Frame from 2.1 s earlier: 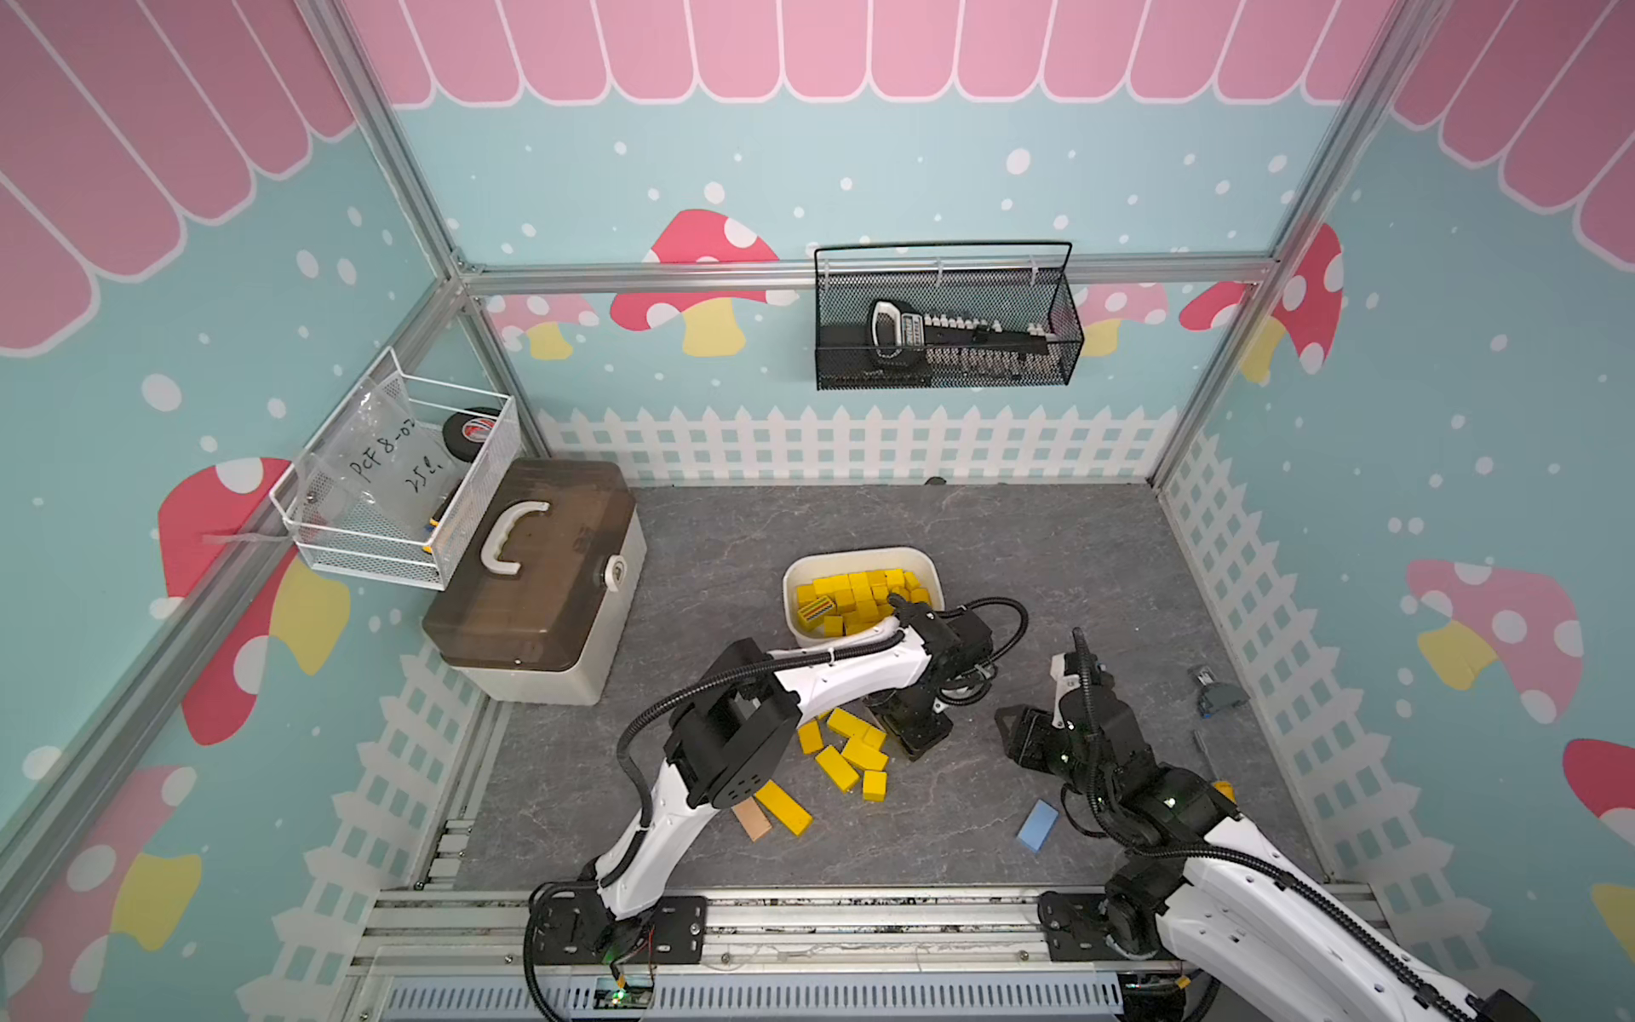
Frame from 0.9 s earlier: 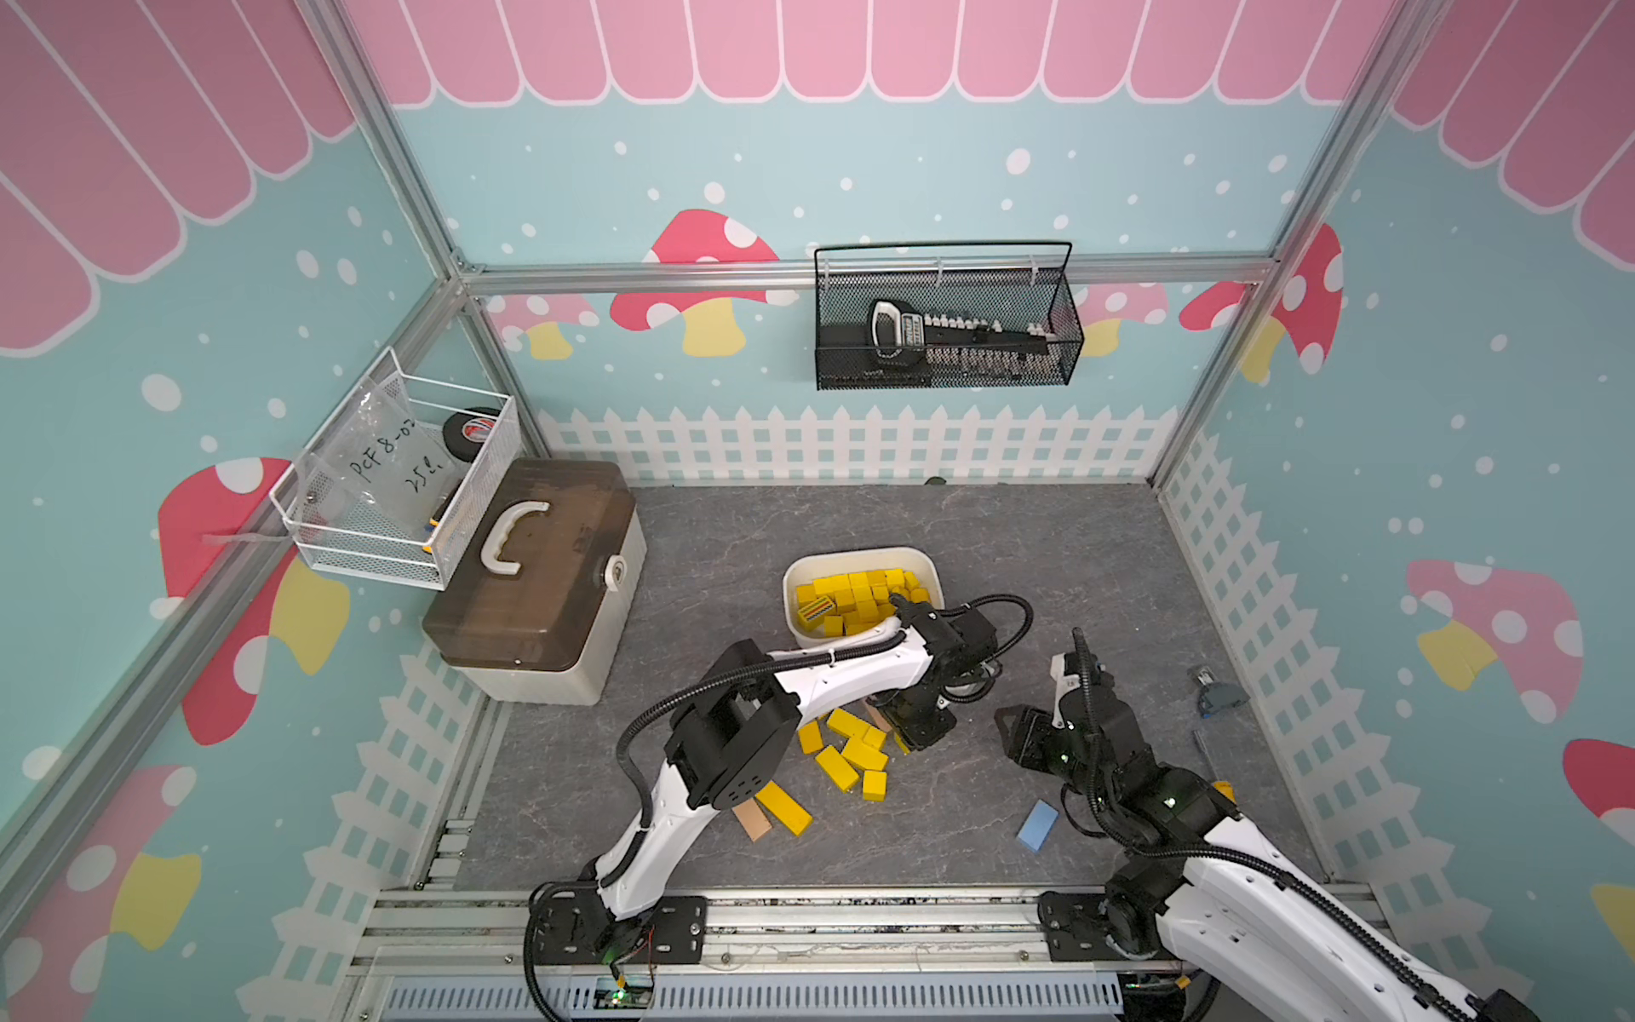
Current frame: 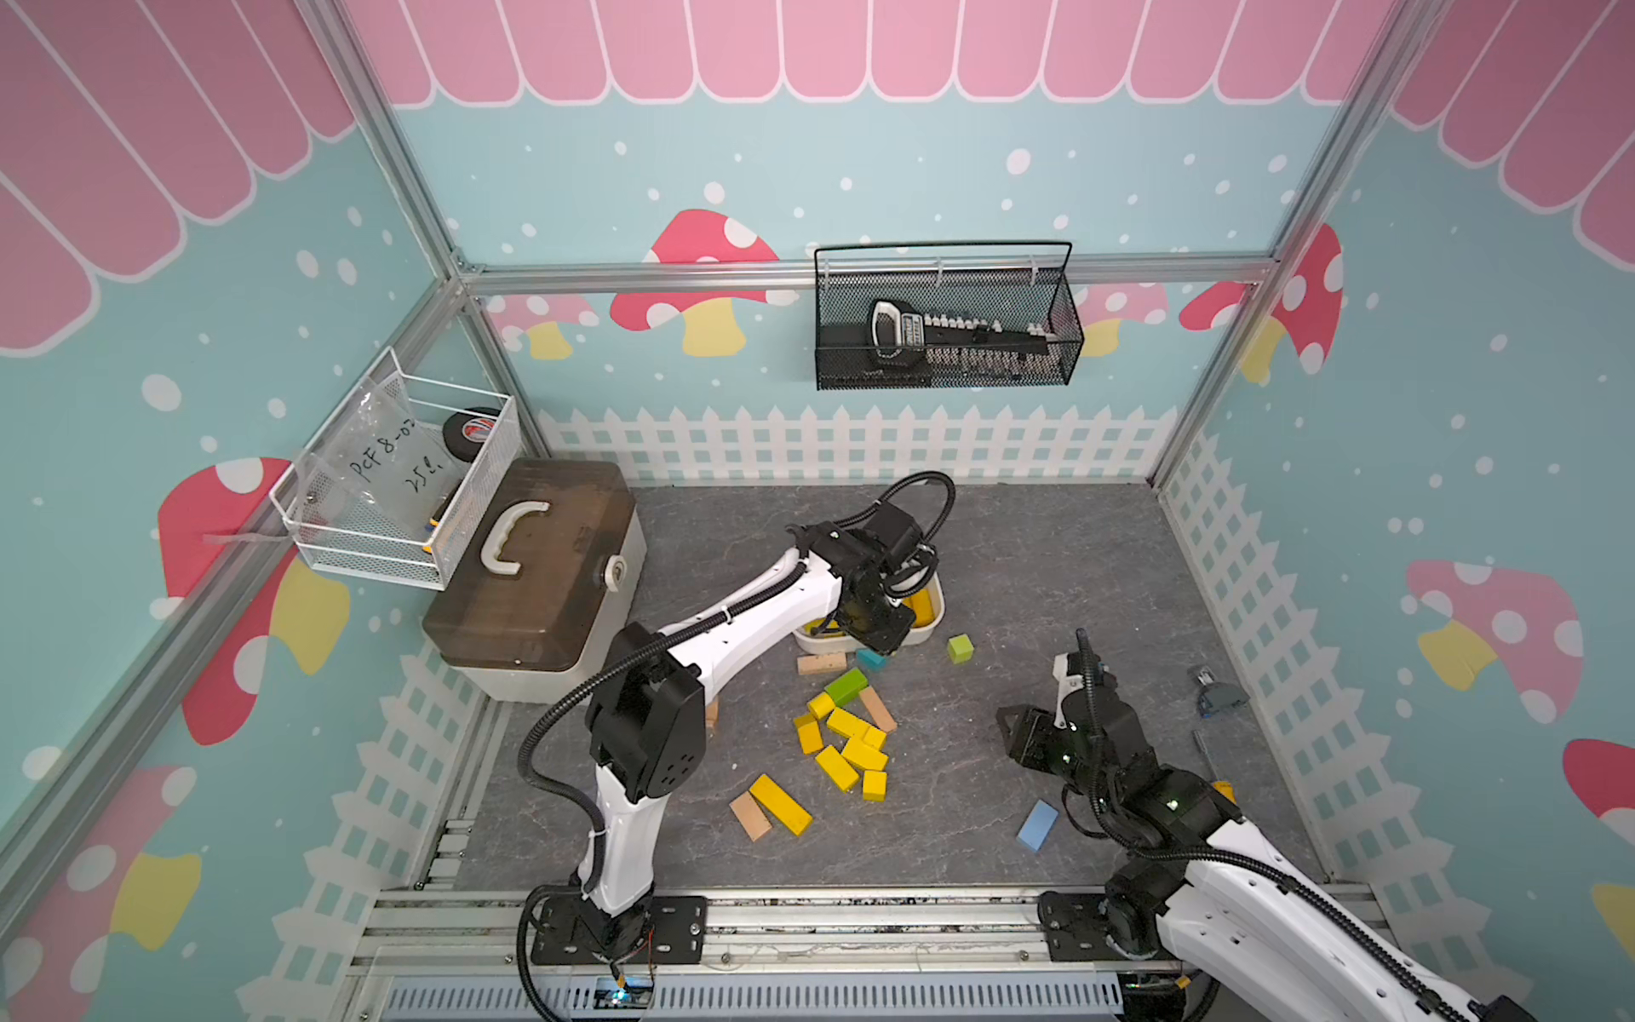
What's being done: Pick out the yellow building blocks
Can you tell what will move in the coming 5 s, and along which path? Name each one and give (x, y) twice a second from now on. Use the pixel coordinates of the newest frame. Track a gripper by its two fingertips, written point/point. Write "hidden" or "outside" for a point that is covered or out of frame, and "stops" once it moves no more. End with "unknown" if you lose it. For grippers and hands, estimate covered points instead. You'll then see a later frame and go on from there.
tan wooden block: (749, 815) (749, 815) (749, 815) (749, 815) (749, 815) (749, 815) (749, 815) (749, 815) (749, 815) (749, 815) (772, 792)
robot's left gripper: (880, 635)/(895, 645) (811, 579)/(827, 580) (856, 576)/(871, 574) (901, 579)/(917, 578) (899, 582)/(923, 577) (893, 589)/(918, 584) (850, 620)/(877, 619) (785, 721)/(814, 720) (755, 804)/(780, 795) (736, 826)/(764, 813) (762, 813)/(784, 802)

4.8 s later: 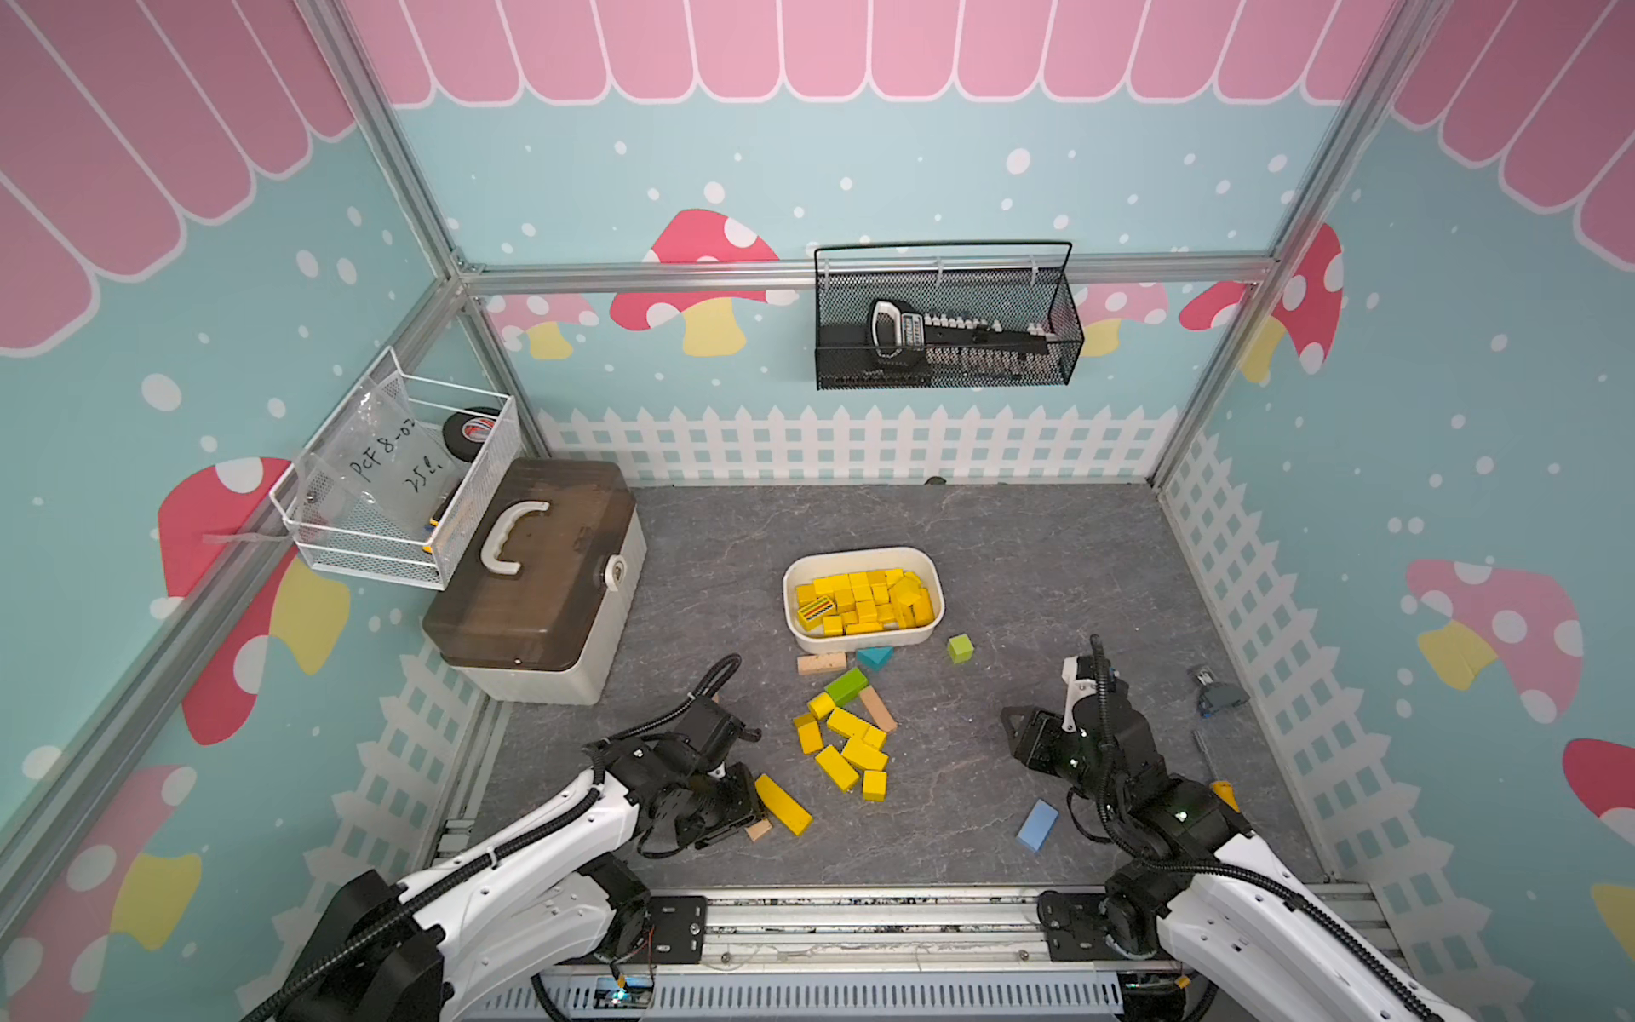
long yellow block: (782, 805) (829, 777) (851, 764) stops
tan wooden block: (749, 815) (799, 766) (823, 744) stops
yellow rectangular block: (835, 766) (862, 760) stops
yellow rectangular block: (863, 756) (893, 760) (907, 761) stops
robot's left gripper: (737, 828)/(765, 815) (799, 769)/(812, 764) (781, 742)/(790, 738) (792, 741)/(815, 735) (784, 699)/(808, 692) (781, 703)/(805, 698) (777, 716)/(798, 712) (778, 726)/(803, 723) (768, 726)/(806, 710) (769, 765)/(804, 743) (783, 731)/(815, 714)

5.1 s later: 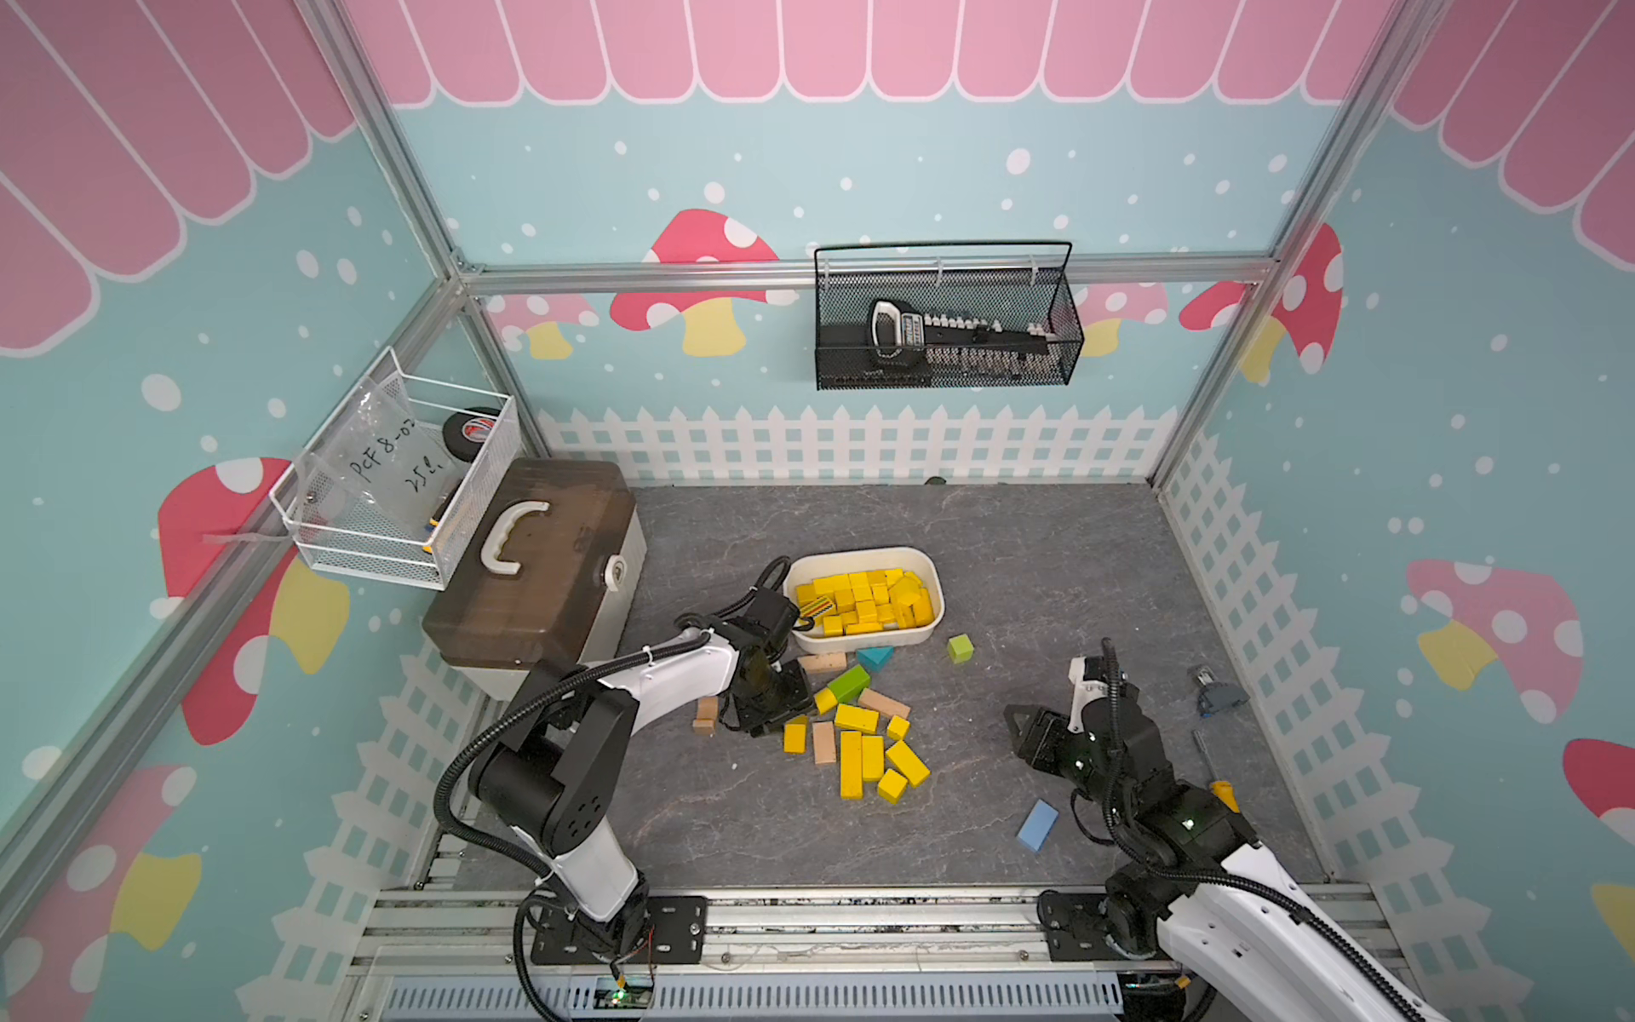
short yellow block: (794, 736) (787, 746) (787, 746) (786, 747) (786, 744) (799, 700) (816, 623) (813, 598) stops
robot's left gripper: (783, 727)/(814, 712) (770, 728)/(804, 725) (771, 723)/(805, 725) (776, 730)/(803, 733) (777, 740)/(795, 742) (793, 692)/(812, 693) (805, 609)/(823, 608) (807, 582)/(823, 581) (796, 592)/(819, 592) (768, 567)/(823, 565) (763, 528)/(820, 521)
robot's right gripper: (1007, 710)/(1039, 720) (1007, 711)/(1039, 721) (1008, 711)/(1039, 721) (1007, 711)/(1039, 721) (1007, 711)/(1039, 721) (1007, 711)/(1039, 721) (1007, 714)/(1039, 724) (1008, 714)/(1040, 725) (1008, 714)/(1041, 725) (993, 718)/(1025, 727) (905, 713)/(936, 708)

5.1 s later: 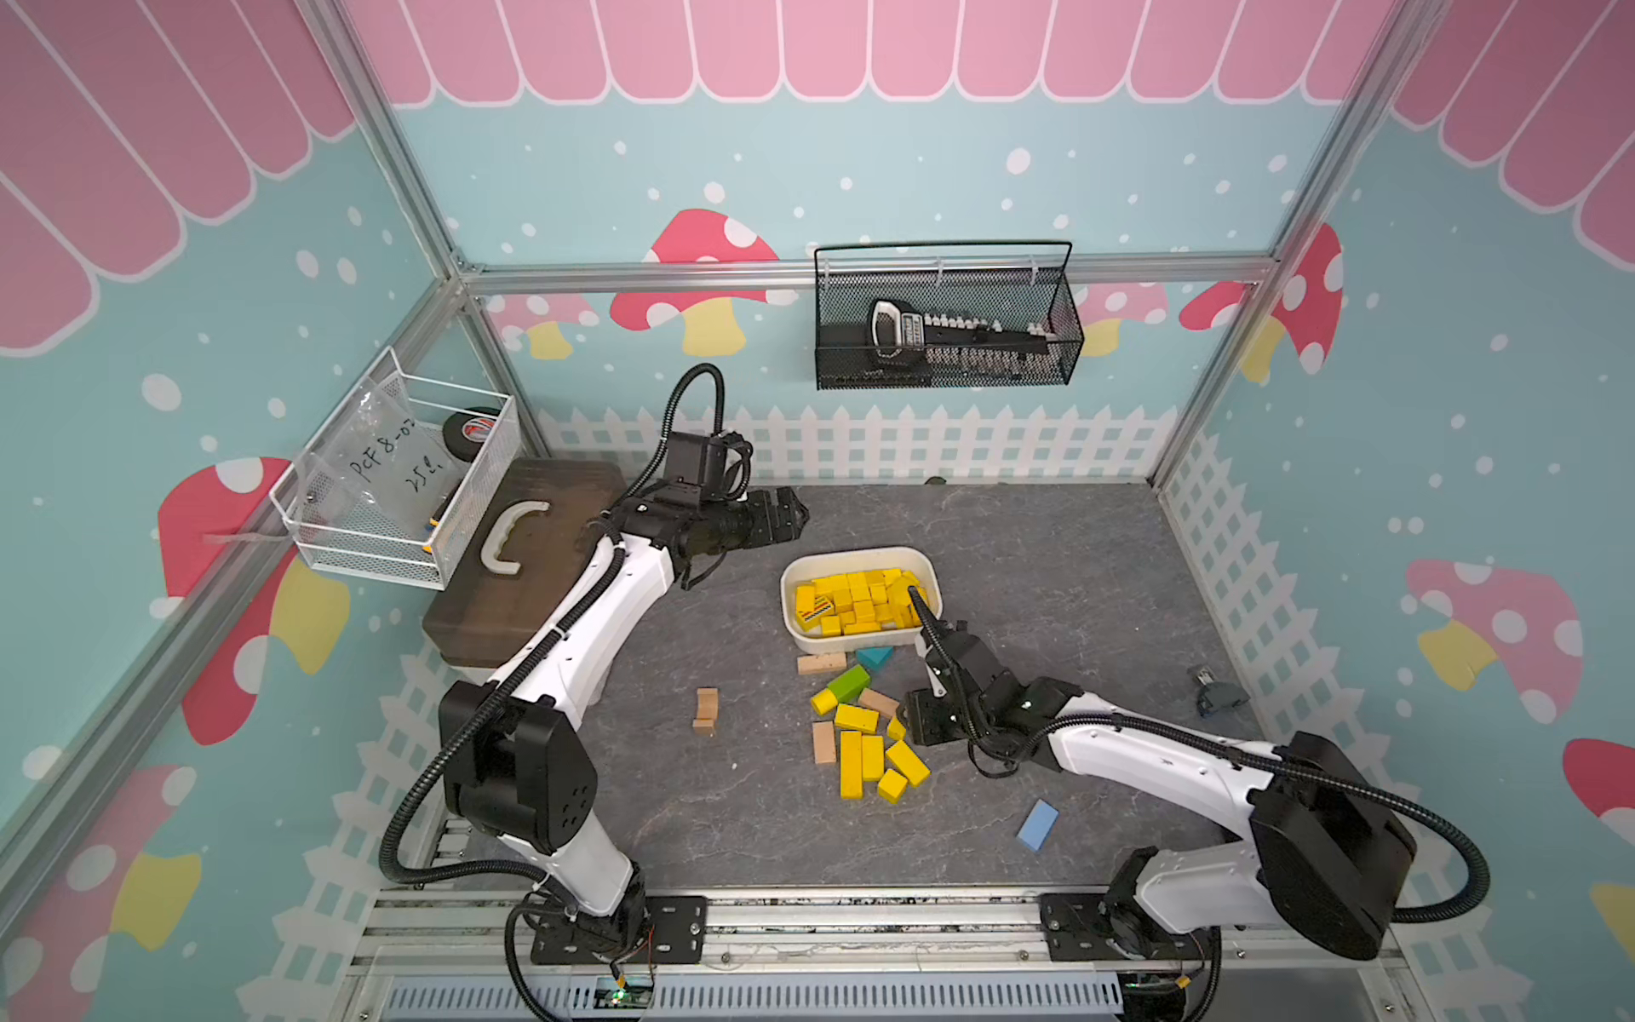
small yellow cube: (897, 728) hidden hidden hidden hidden hidden hidden hidden hidden (812, 623) (812, 623)
robot's left gripper: (751, 527)/(807, 515) (752, 512)/(803, 497) (740, 517)/(793, 501) (727, 521)/(788, 513) (716, 518)/(780, 513) (724, 515)/(788, 511) (739, 518)/(799, 514) (717, 512)/(780, 506) (702, 511)/(765, 500) (714, 510)/(774, 499) (721, 515)/(779, 503)
robot's right gripper: (898, 713)/(930, 707) (881, 714)/(915, 707) (890, 723)/(917, 717) (897, 723)/(919, 718) (908, 726)/(925, 723) (910, 710)/(924, 708) (850, 618)/(864, 616) (804, 611)/(816, 610) (796, 615)/(815, 615) (809, 621)/(830, 620) (823, 694)/(850, 689)

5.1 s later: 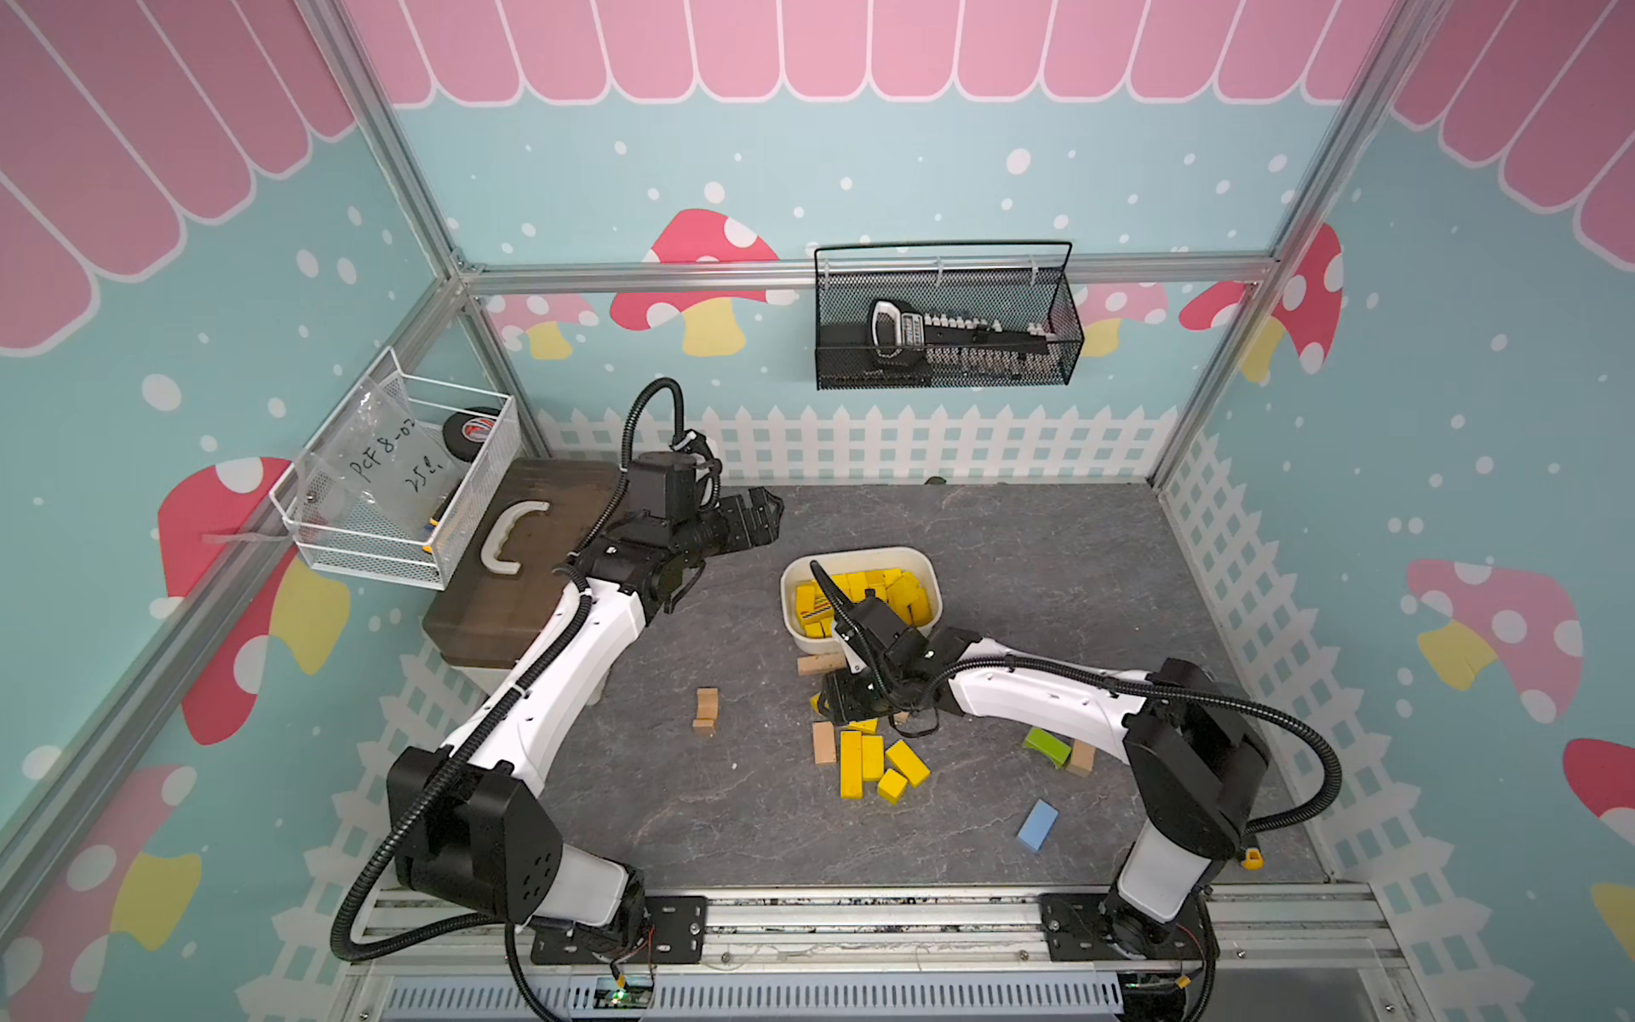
small yellow cube: (825, 700) hidden hidden hidden hidden hidden hidden hidden hidden hidden (828, 626)
robot's right gripper: (820, 705)/(852, 699) (807, 704)/(837, 698) (812, 700)/(835, 694) (814, 700)/(831, 696) (814, 683)/(831, 679) (812, 628)/(829, 625) (810, 625)/(826, 623) (806, 626)/(823, 624) (804, 627)/(825, 624) (804, 629)/(828, 626) (900, 678)/(926, 674)

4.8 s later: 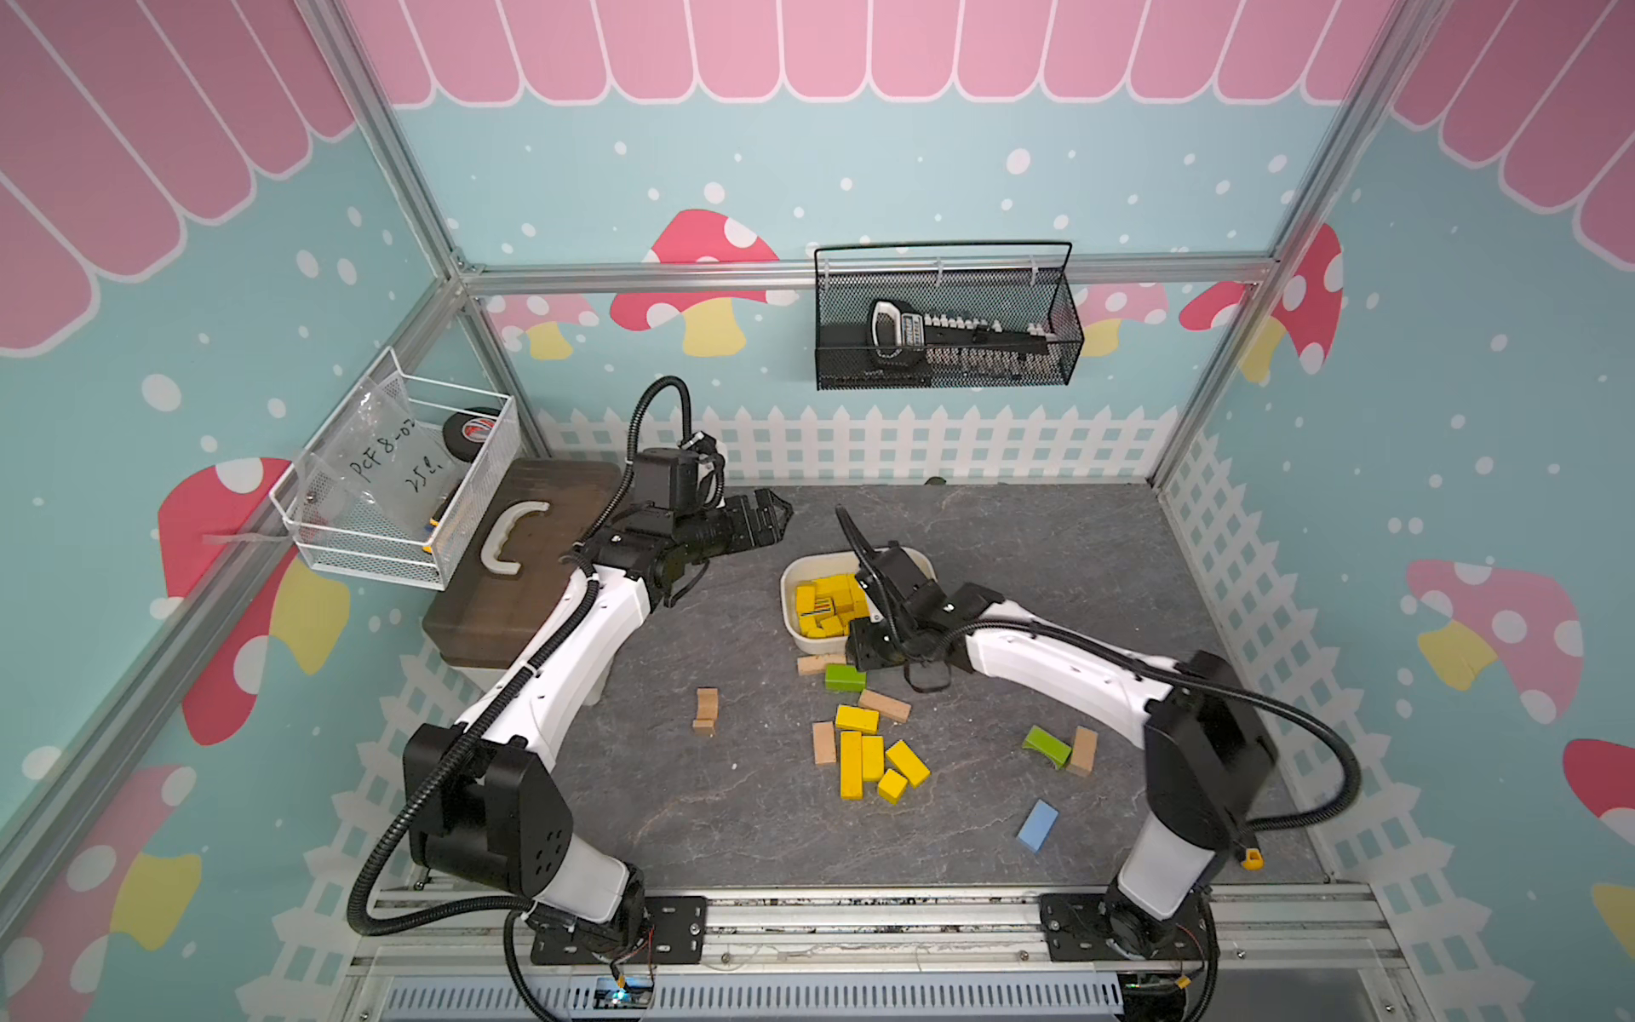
robot's left gripper: (735, 522)/(790, 510) (806, 556)/(866, 563) (835, 627)/(897, 645) (819, 687)/(877, 701) (829, 705)/(883, 721) (829, 705)/(873, 721) (810, 708)/(850, 721) (802, 706)/(840, 717) (798, 698)/(840, 709) (774, 694)/(829, 704) (778, 695)/(838, 705)
robot's right gripper: (848, 649)/(874, 645) (959, 716)/(993, 717) (995, 705)/(1050, 718) stops

